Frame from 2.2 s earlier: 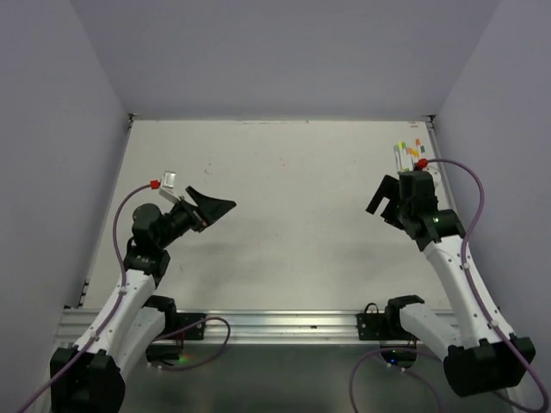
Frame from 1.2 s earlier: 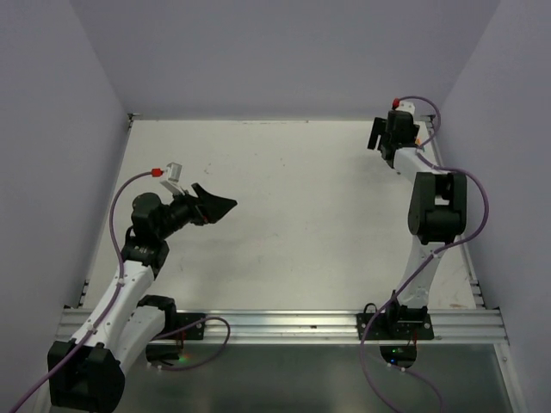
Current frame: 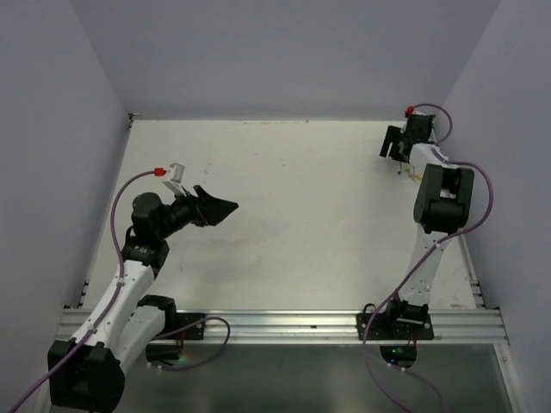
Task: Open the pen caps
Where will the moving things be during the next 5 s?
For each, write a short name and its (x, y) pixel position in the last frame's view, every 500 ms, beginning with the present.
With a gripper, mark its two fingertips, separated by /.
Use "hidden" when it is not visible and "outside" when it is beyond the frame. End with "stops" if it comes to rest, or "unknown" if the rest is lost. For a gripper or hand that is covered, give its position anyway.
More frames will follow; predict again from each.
white pen with teal end: (398, 161) (396, 161) (390, 160) (372, 162) (324, 188) (284, 235) (265, 245) (259, 239) stops
pale teal pen cap: hidden hidden hidden hidden (319, 171) (273, 216) (253, 228) (250, 222) stops
robot's left gripper: (221, 203)/(236, 204) (222, 203)/(236, 204) (222, 203)/(236, 204) (223, 205)/(235, 204) (228, 215)/(241, 210) (250, 213)/(261, 211) (251, 212)/(259, 209) (252, 217)/(257, 215) stops
robot's right gripper: (383, 154)/(403, 159) (381, 158)/(400, 163) (387, 164)/(394, 165) (379, 166)/(381, 166) (321, 193)/(324, 193) (286, 240)/(288, 239) (267, 252)/(268, 251) (262, 245)/(264, 244) (259, 241)/(261, 240) (259, 241)/(261, 240) (249, 236)/(254, 233)

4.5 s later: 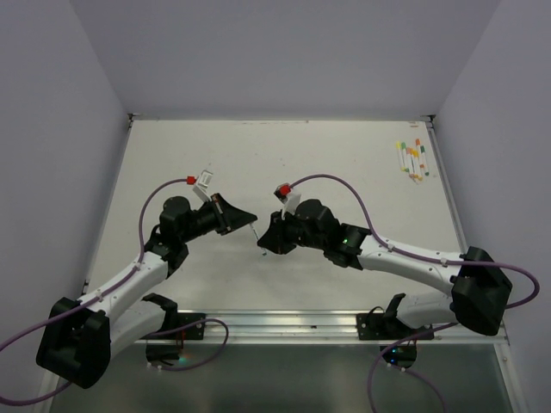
white pen with teal end: (257, 237) (257, 238) (256, 239) (256, 240) (255, 240) (258, 246) (260, 254) (263, 262) stops
pale teal pen cap: (250, 221) (250, 222) (250, 222) (249, 222) (248, 222) (244, 216) (237, 216) (229, 215) stops
robot's left gripper: (255, 216)/(255, 216) (255, 217)/(255, 217) (252, 218)/(258, 216) (254, 217)/(255, 217) (252, 217)/(252, 217) (229, 178)/(229, 178) (229, 211)/(229, 211) (228, 215)/(229, 215) (221, 212)/(235, 207) (215, 202)/(232, 195) (218, 188)/(235, 185)
robot's right gripper: (259, 241)/(261, 240) (249, 236)/(254, 233) (250, 236)/(251, 235) (251, 238)/(252, 237) (250, 240)/(252, 239) (275, 267)/(277, 266) (271, 262)/(274, 260) (264, 262)/(266, 261) (255, 264)/(263, 259) (276, 218)/(293, 212) (366, 159)/(384, 161)

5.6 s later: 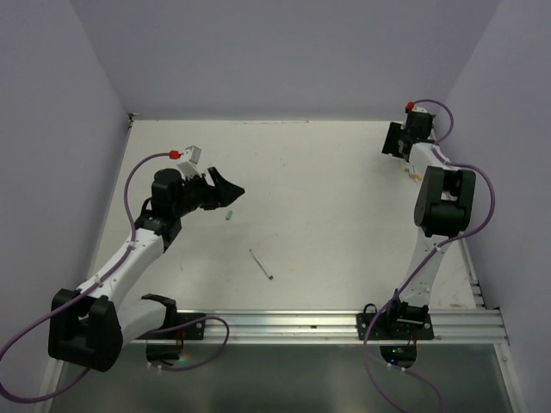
white pen with yellow end: (400, 157) (400, 157) (399, 157) (396, 156) (379, 157) (320, 180) (283, 229) (264, 237) (252, 241) stops
yellow pen cap: hidden hidden hidden hidden hidden (315, 163) (273, 211) (255, 220) (243, 223) stops
robot's left gripper: (228, 192)/(243, 190) (230, 192)/(245, 190) (231, 192)/(245, 191) (231, 192)/(245, 191) (231, 194)/(246, 192) (226, 202)/(240, 200) (229, 209)/(241, 207) (239, 216)/(250, 214) stops
robot's right gripper: (386, 150)/(402, 153) (387, 157)/(403, 161) (388, 160)/(404, 164) (393, 163)/(398, 164) (387, 163)/(388, 164) (321, 190)/(322, 190) (286, 241)/(287, 241) (263, 253)/(264, 253) (256, 250)/(257, 249) stops

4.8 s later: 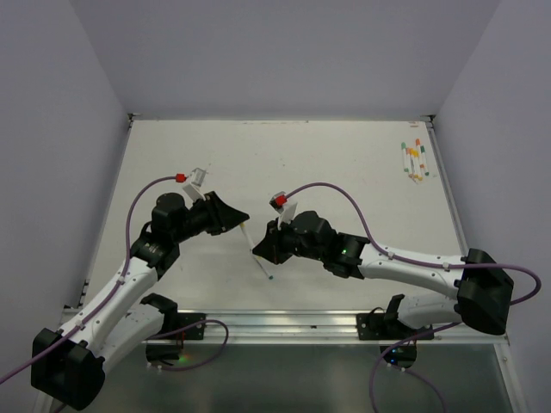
white pen with yellow end: (249, 239) (249, 239) (248, 239) (247, 240) (249, 238) (274, 261) (277, 254) (272, 257) stops
yellow pen cap: (241, 221) (241, 221) (242, 221) (242, 221) (244, 219) (241, 196) (243, 200) (240, 204) stops
robot's left gripper: (243, 217)/(248, 215) (244, 216)/(247, 216) (247, 215)/(248, 215) (246, 217)/(247, 217) (247, 213)/(248, 213) (241, 188)/(242, 187) (245, 198)/(247, 198) (240, 205)/(241, 205) (233, 206)/(242, 205) (235, 176)/(249, 174) (243, 185)/(256, 184)
robot's right gripper: (254, 249)/(255, 248) (254, 248)/(255, 247) (249, 247)/(255, 243) (245, 241)/(246, 240) (248, 239)/(249, 239) (274, 267)/(275, 266) (277, 251)/(278, 250) (271, 258)/(272, 258) (267, 259)/(272, 256) (277, 237)/(288, 233) (361, 148)/(380, 153)

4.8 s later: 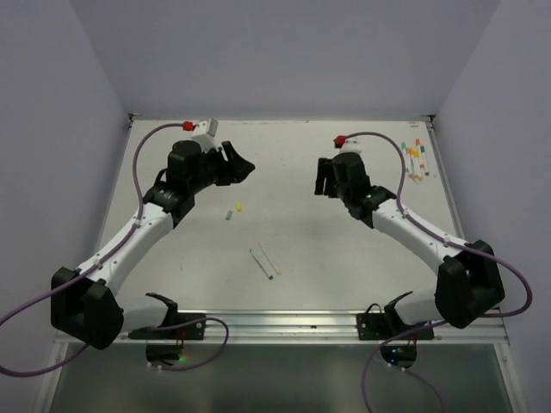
white pen with green end: (405, 159) (405, 159) (405, 159) (405, 159) (402, 158) (400, 157) (379, 163) (326, 198) (284, 229) (271, 237) (261, 242)
green pen cap: (403, 145) hidden hidden hidden hidden hidden hidden (318, 181) (275, 210) (262, 218) (252, 223)
robot's left gripper: (240, 167)/(253, 166) (244, 191)/(257, 191) (250, 202)/(262, 202) (251, 201)/(263, 201) (251, 202)/(264, 202) (251, 203)/(263, 204) (247, 204)/(258, 205) (244, 205)/(254, 205) (254, 216)/(261, 214) stops
robot's right gripper: (318, 181)/(338, 181) (373, 150)/(390, 155) (392, 147)/(408, 153) (396, 153)/(412, 159) (393, 156)/(407, 160) (398, 160)/(401, 161) (382, 168)/(383, 168) (326, 199)/(327, 199) (285, 232)/(286, 232) (265, 245)/(265, 245) (263, 243)/(263, 243)

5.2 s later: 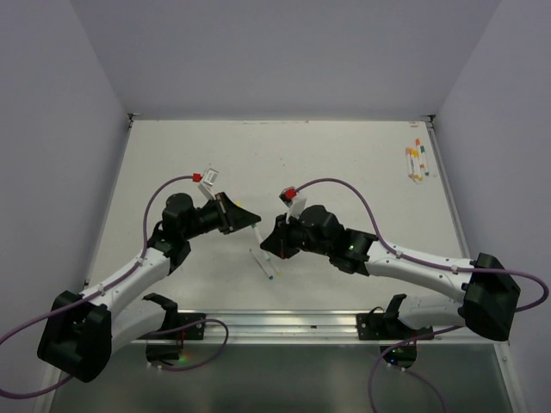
white pen with green end: (261, 242) (260, 241) (263, 243) (270, 252) (278, 260) (288, 251) (280, 255) (275, 258) stops
green pen cap: (252, 223) (254, 222) (245, 213) (221, 195) (197, 176) (203, 183) (232, 198) (240, 192) (243, 199) (244, 203) (244, 206)
robot's left gripper: (258, 218)/(259, 217) (258, 218)/(259, 217) (256, 217)/(257, 216) (247, 213)/(248, 212) (196, 174)/(197, 172) (201, 180)/(203, 179) (238, 195)/(240, 195) (242, 191)/(244, 190) (245, 198)/(247, 198) (241, 201)/(247, 201) (246, 176)/(255, 175)
robot's right gripper: (262, 244)/(263, 243) (254, 243)/(256, 242) (256, 244)/(258, 243) (251, 240)/(253, 239) (264, 262)/(267, 260) (290, 253)/(292, 252) (279, 257)/(281, 255) (273, 257)/(283, 252) (278, 248)/(289, 243) (285, 247)/(298, 242) (294, 237)/(309, 233)

